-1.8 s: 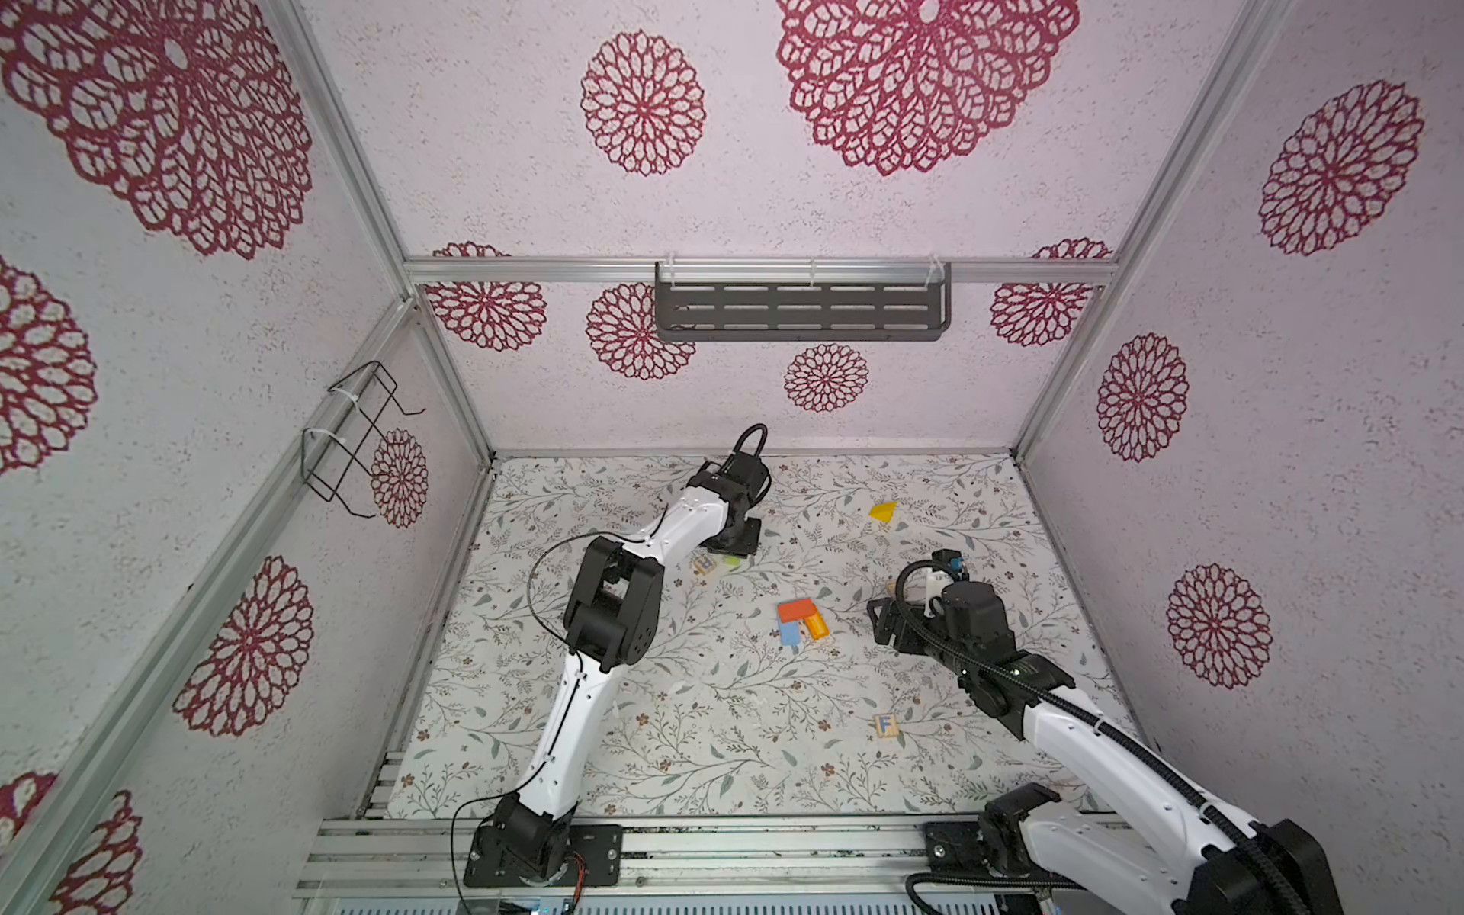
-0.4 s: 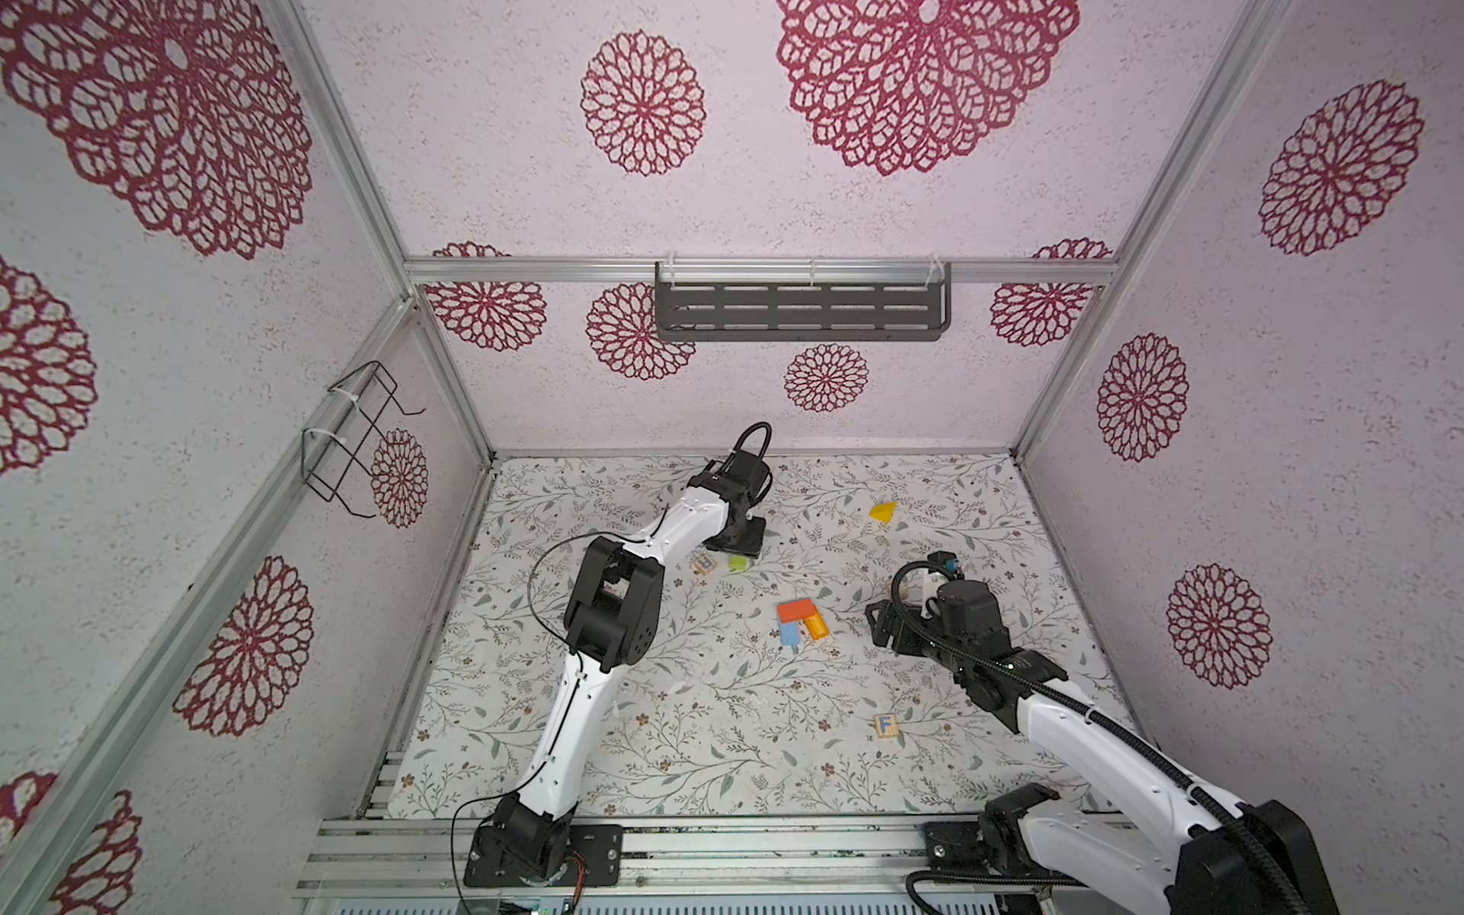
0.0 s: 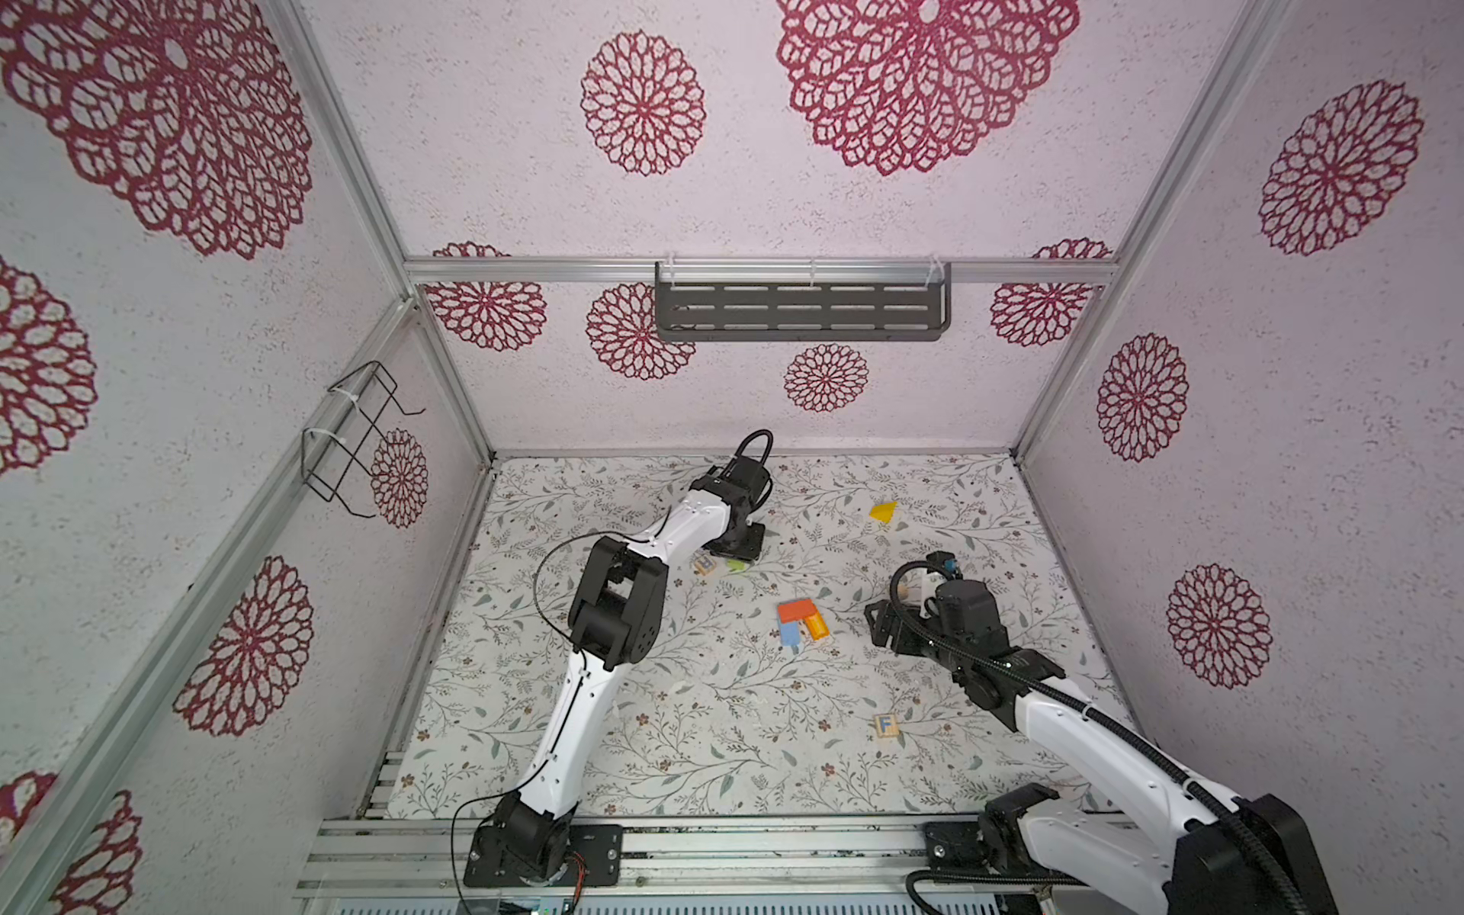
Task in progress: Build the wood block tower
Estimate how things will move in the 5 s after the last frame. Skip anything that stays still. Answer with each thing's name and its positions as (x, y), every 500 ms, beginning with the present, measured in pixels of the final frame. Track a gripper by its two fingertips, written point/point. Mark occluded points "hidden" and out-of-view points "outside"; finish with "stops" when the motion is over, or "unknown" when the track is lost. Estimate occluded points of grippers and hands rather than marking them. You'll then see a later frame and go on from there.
lime green block: (739, 560) (730, 570) hidden hidden hidden (789, 689) (789, 689) hidden hidden hidden hidden
robot's left gripper: (732, 552)/(749, 556) (730, 559)/(746, 564) (780, 624)/(794, 637) (784, 664)/(801, 685) (767, 649)/(801, 689) (699, 613)/(756, 640) (623, 613)/(684, 608) (603, 634)/(662, 623) stops
robot's right gripper: (867, 610)/(915, 617) (862, 610)/(908, 615) (885, 612)/(933, 623) (901, 613)/(949, 629) (899, 610)/(948, 624) (843, 647)/(891, 633) (807, 688)/(836, 645) (790, 694)/(807, 650) (781, 706)/(794, 660) stops

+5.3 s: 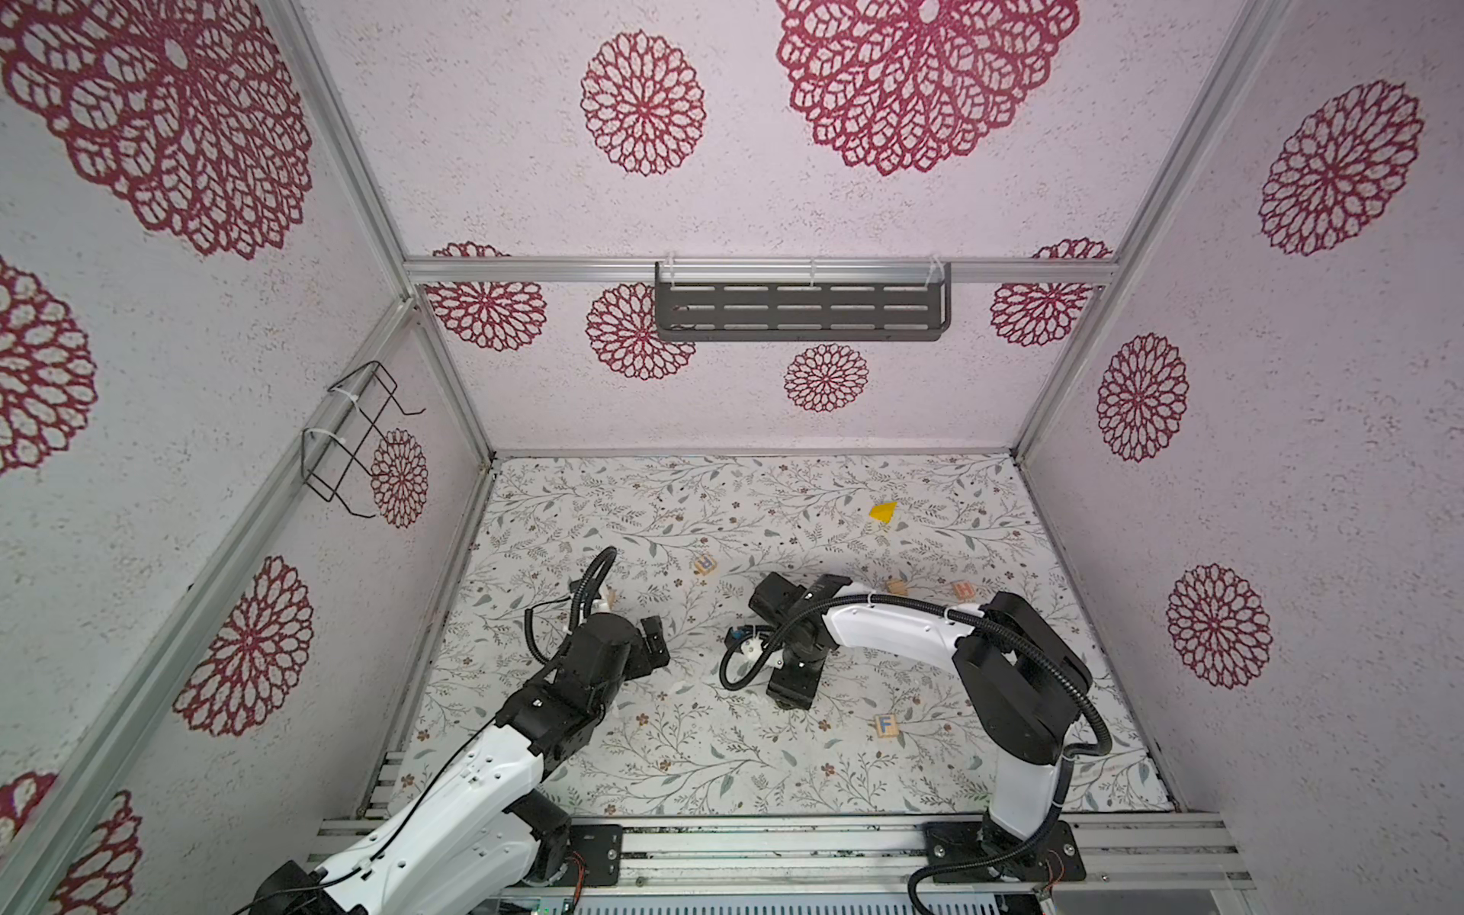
robot's left gripper: (602, 637)/(658, 622) (601, 634)/(657, 618) (601, 635)/(658, 620) (606, 630)/(662, 615) (609, 629)/(664, 613) (608, 629)/(664, 614) (609, 630)/(664, 615) (609, 631)/(664, 616) (608, 624)/(664, 609) (632, 610)/(689, 598) (664, 570)/(719, 561)
robot's right gripper: (783, 708)/(795, 673) (780, 682)/(800, 653) (780, 640)/(812, 623) (788, 628)/(821, 619) (786, 629)/(819, 621) (787, 628)/(820, 621) (788, 629)/(821, 622) (783, 628)/(821, 620) (791, 620)/(832, 612) (878, 627)/(919, 629) (886, 599)/(922, 601)

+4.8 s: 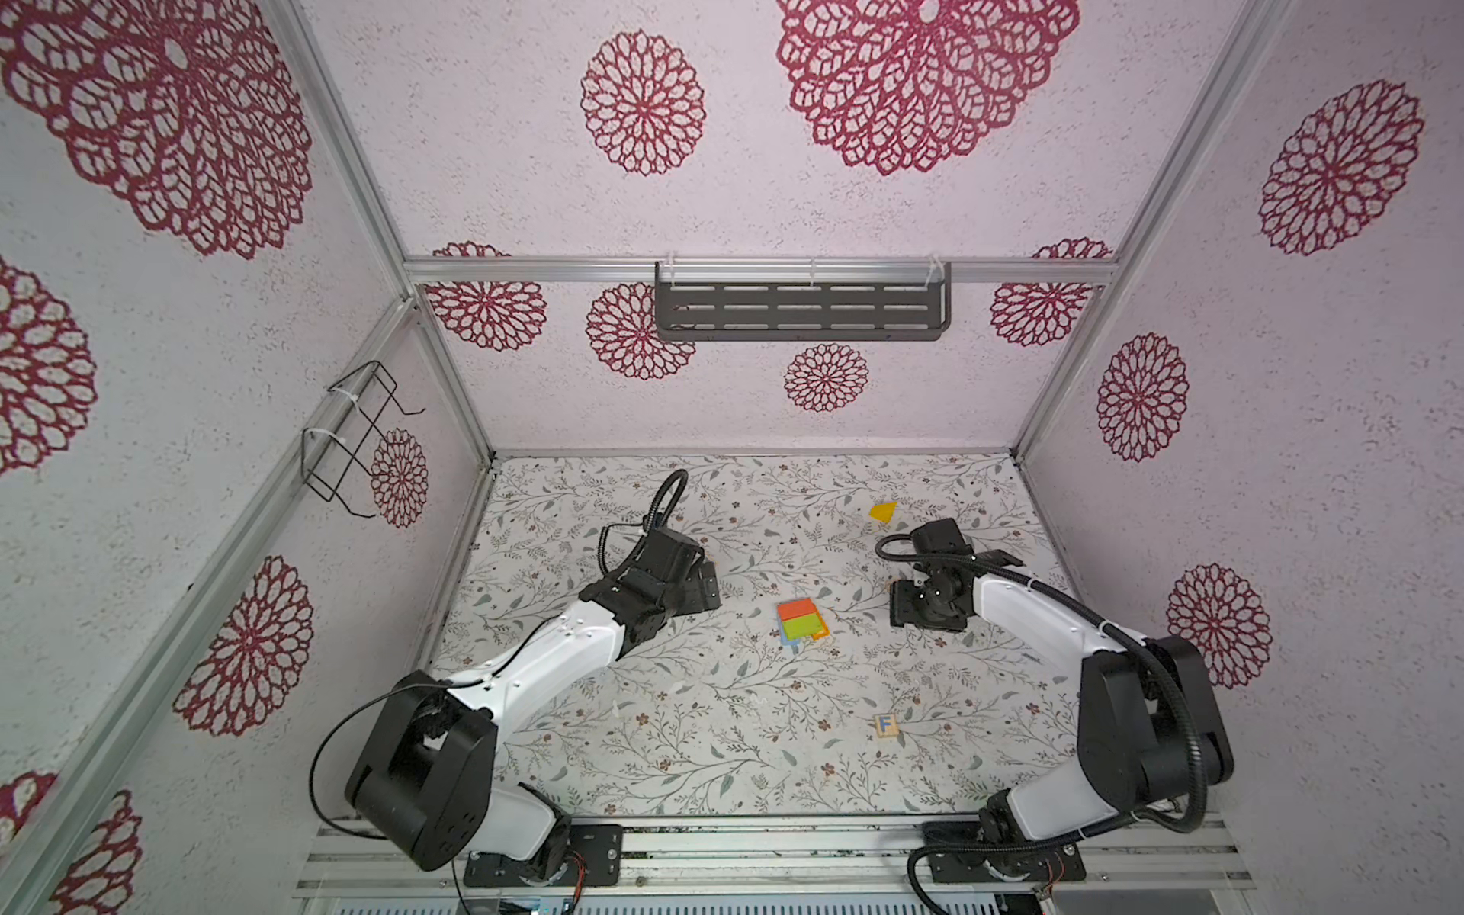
robot's left gripper: (654, 589)/(709, 580) (668, 559)/(720, 548) (662, 560)/(712, 548) (661, 561)/(710, 549) (654, 567)/(704, 552) (636, 597)/(687, 581) (629, 612)/(681, 596) stops
robot's right gripper: (891, 615)/(928, 619) (881, 592)/(916, 591) (888, 587)/(917, 585) (893, 592)/(911, 590) (887, 593)/(903, 592) (834, 602)/(850, 600) (799, 603)/(816, 600) (789, 618)/(805, 614) stops

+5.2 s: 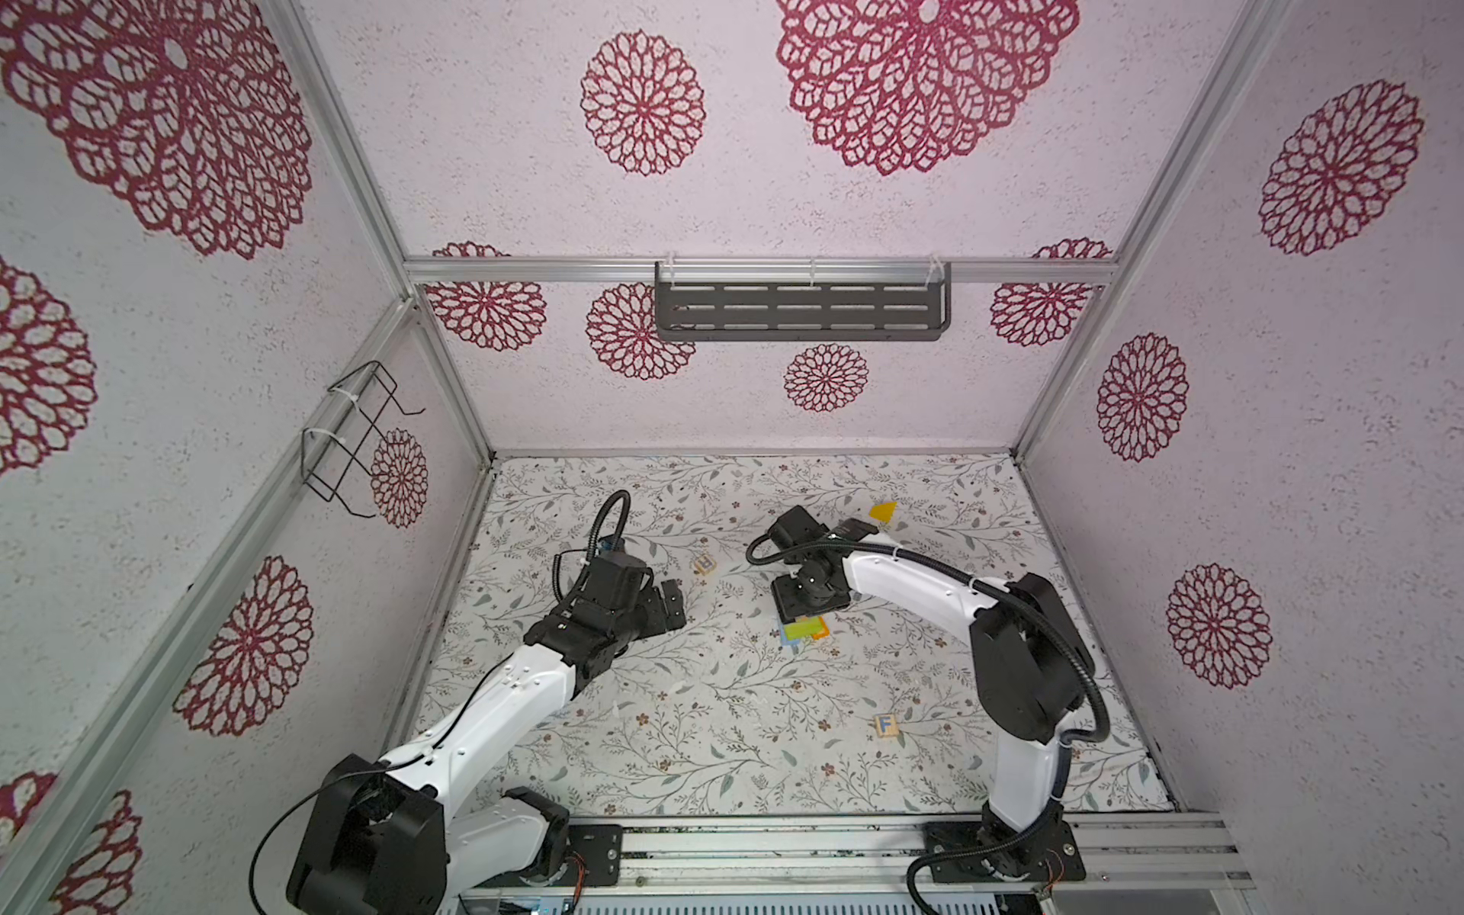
robot's left gripper: (626, 611)/(680, 597) (648, 592)/(701, 583) (653, 583)/(702, 571) (668, 572)/(711, 559) (677, 571)/(718, 559) (679, 573)/(717, 560) (684, 571)/(715, 561) (688, 571)/(711, 563) (690, 569)/(709, 563) (691, 566)/(707, 562) (705, 574)/(722, 573)
robot's right gripper: (783, 612)/(818, 603) (824, 600)/(870, 592) (844, 600)/(891, 601) stops

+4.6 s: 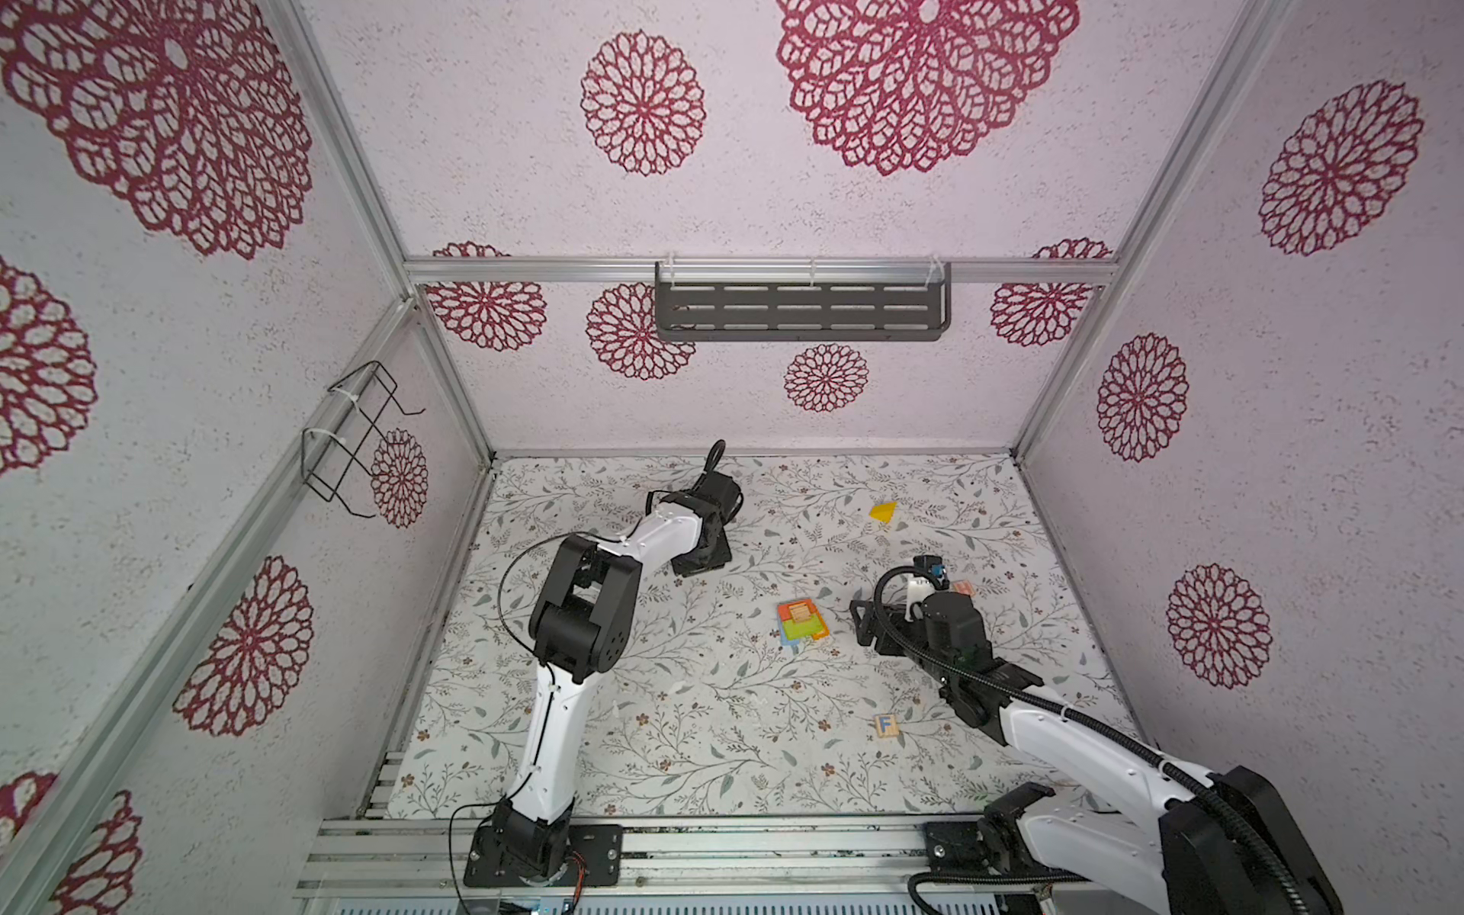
robot's left gripper: (691, 567)/(707, 562) (717, 577)/(734, 577) (754, 581)/(773, 584) (772, 592)/(791, 593) (795, 597)/(813, 603) (796, 605)/(811, 615) (800, 603)/(812, 615) (799, 592)/(810, 605) (800, 603)/(810, 616) stops
robot's right gripper: (852, 605)/(896, 609) (854, 605)/(899, 609) (874, 598)/(919, 610) (892, 601)/(935, 621) (888, 600)/(930, 620) (879, 601)/(920, 617) stops

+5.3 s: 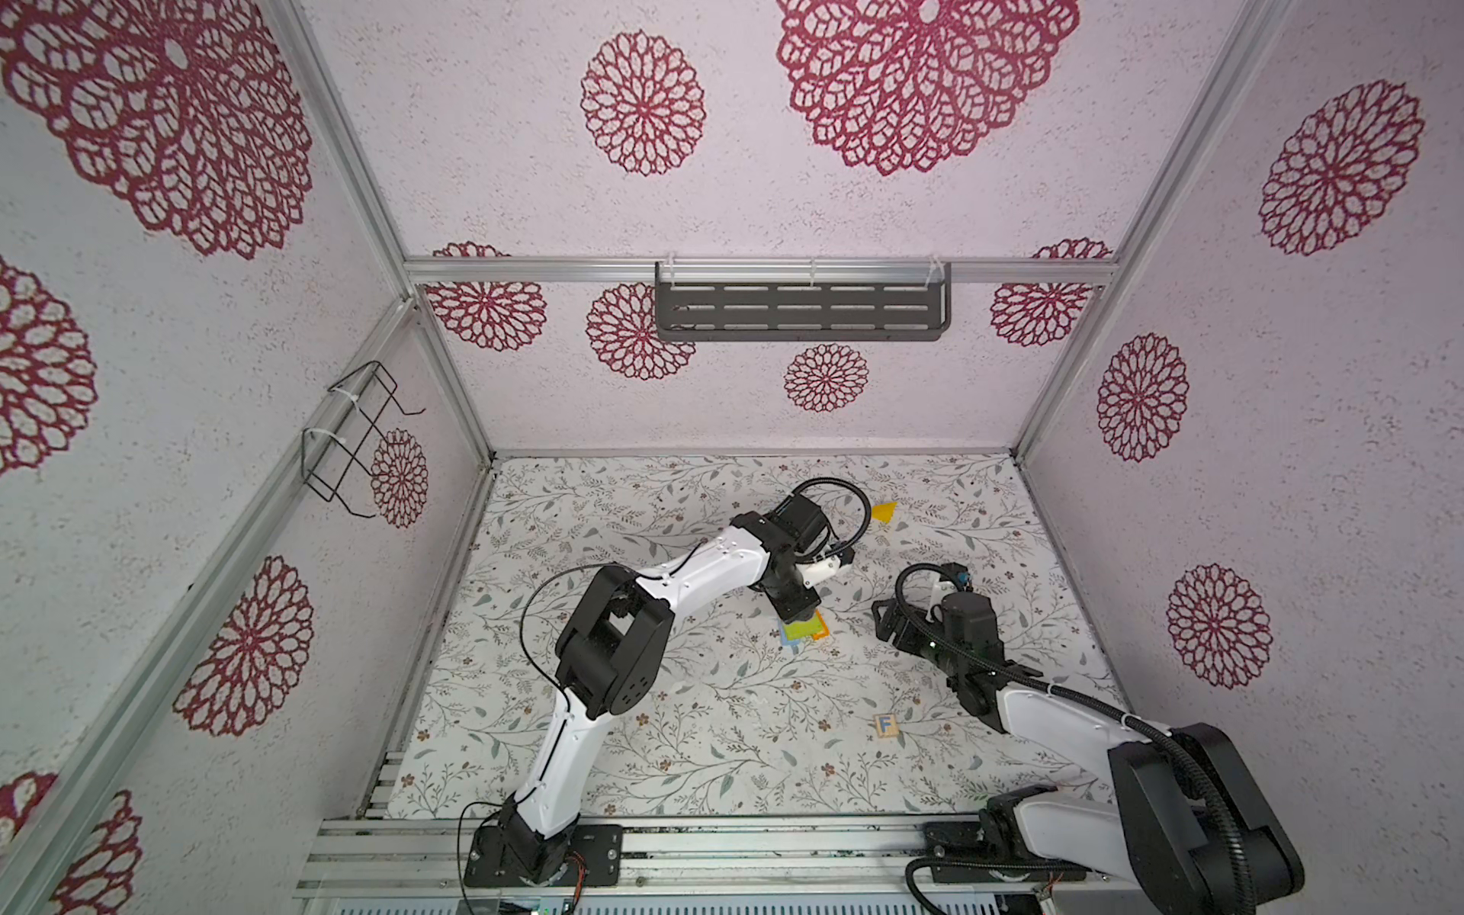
robot's left gripper: (800, 604)/(809, 618) (800, 604)/(809, 618) (800, 603)/(813, 623) (799, 606)/(810, 624) (800, 608)/(809, 622) (798, 606)/(809, 624) (787, 597)/(806, 627) (754, 545)/(794, 587) (700, 573)/(755, 591) (648, 588)/(704, 584) (641, 591)/(696, 582)
robot's right gripper: (874, 606)/(915, 620) (874, 606)/(915, 621) (874, 606)/(915, 621) (874, 606)/(915, 621) (874, 606)/(915, 621) (874, 606)/(915, 621) (874, 605)/(916, 620) (891, 570)/(941, 584) (931, 554)/(981, 568) (933, 576)/(979, 586) (951, 596)/(991, 604)

